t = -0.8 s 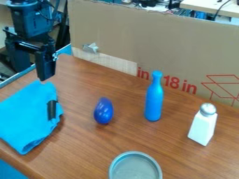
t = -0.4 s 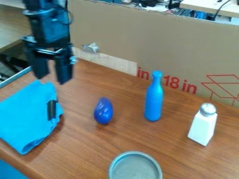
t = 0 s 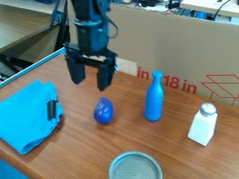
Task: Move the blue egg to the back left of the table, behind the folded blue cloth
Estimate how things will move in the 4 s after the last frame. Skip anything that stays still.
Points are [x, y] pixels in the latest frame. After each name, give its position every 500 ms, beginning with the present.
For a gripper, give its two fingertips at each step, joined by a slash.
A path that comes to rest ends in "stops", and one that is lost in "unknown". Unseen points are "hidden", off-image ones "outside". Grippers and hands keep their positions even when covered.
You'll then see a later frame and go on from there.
blue egg: [103, 111] [103, 111] [102, 111] [93, 104] [77, 70] [54, 58] [50, 64] [52, 69] [53, 72]
black robot gripper: [77, 83]/[102, 90] [86, 95]/[111, 102] [87, 115]/[112, 120] [82, 114]/[105, 117] [68, 80]/[89, 82] [45, 67]/[65, 68] [41, 73]/[61, 74] [43, 78]/[62, 79] [44, 82]/[63, 82]

